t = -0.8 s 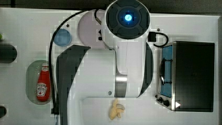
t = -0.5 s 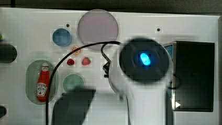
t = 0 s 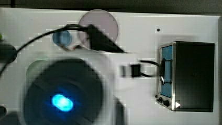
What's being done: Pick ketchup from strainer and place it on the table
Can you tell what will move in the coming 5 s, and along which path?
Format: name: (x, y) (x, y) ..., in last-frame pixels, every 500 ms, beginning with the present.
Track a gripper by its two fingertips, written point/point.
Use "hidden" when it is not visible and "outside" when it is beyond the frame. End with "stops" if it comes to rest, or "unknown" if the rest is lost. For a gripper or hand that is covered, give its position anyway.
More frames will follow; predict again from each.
red ketchup bottle: hidden hidden (43, 83) (43, 83) (43, 83) (44, 82) (45, 81) (46, 79) (36, 79) (39, 69) (72, 49)
gripper: (109, 74)/(87, 56) (67, 79)/(46, 71) (36, 91)/(16, 89) (36, 90)/(17, 91) (48, 92)/(32, 92) (51, 92)/(35, 92) (49, 90)/(39, 90) (49, 90)/(38, 89) (39, 94)/(27, 92) (37, 84)/(22, 82) (72, 62)/(59, 58)

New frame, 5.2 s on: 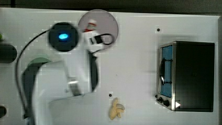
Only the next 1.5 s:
gripper: (89, 58)/(77, 53) (123, 60)/(111, 53) (128, 72)/(118, 65) (123, 78)/(112, 72)

